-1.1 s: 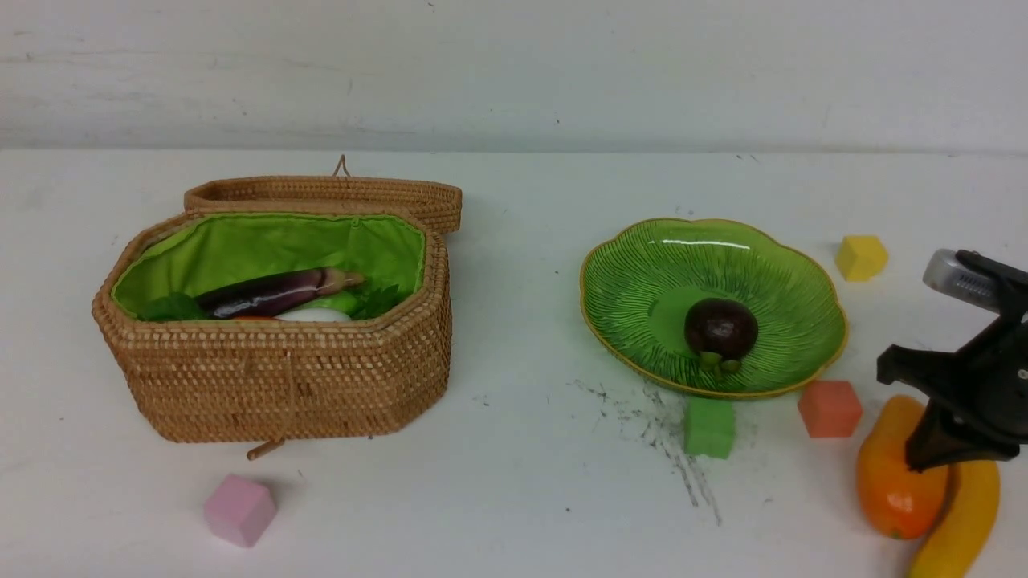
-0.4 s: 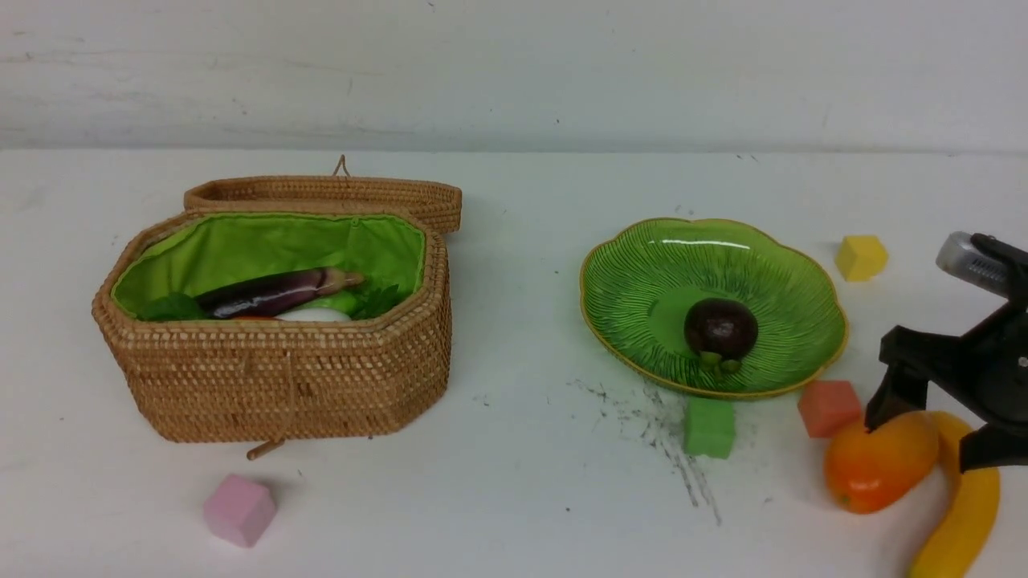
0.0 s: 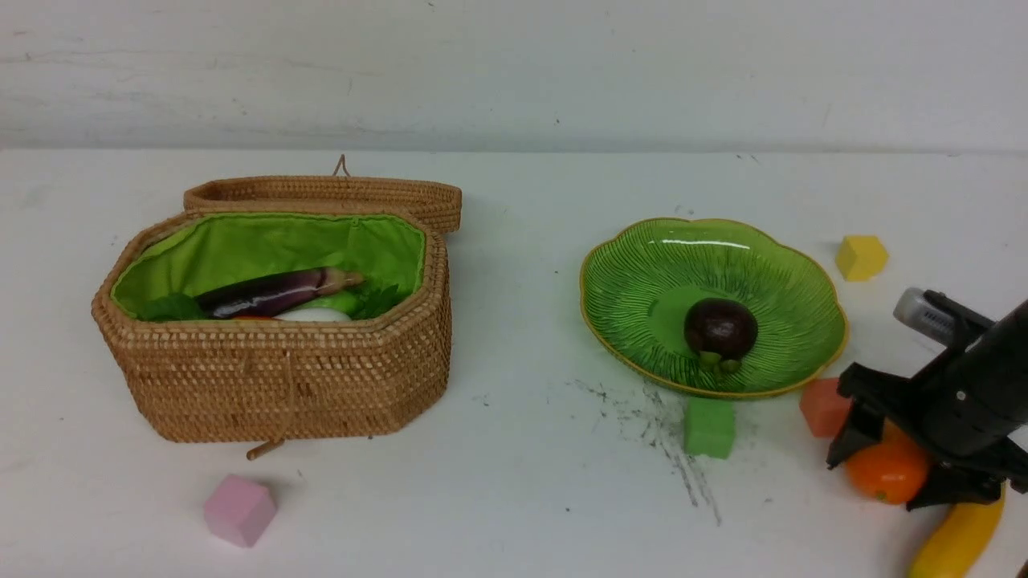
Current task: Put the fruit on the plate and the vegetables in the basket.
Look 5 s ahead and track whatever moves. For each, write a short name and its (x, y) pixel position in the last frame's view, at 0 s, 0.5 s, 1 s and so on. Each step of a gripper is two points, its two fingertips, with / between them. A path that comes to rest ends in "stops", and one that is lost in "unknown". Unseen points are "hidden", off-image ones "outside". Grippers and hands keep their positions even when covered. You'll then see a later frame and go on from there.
orange mango: (890, 461) (899, 462) (842, 257) (780, 281) (767, 308) (762, 305) (777, 300) (779, 303) (783, 300) stops
yellow banana: (973, 496) (975, 491) (975, 491) (975, 491) (975, 491) (958, 421) (916, 246) (757, 273) (703, 290) stops
dark purple mangosteen: (721, 332) (718, 329) (718, 329) (707, 330) (693, 332) (696, 332) (699, 332) (654, 312) (650, 300) (659, 297) (659, 297)
robot's right gripper: (829, 458)/(901, 496) (838, 462)/(910, 492) (789, 295)/(852, 298) (733, 291)/(793, 299) (847, 305)/(925, 313) (941, 509)/(991, 519) (883, 241)/(924, 248) (686, 274)/(722, 259) (751, 221)/(815, 198) outside outside

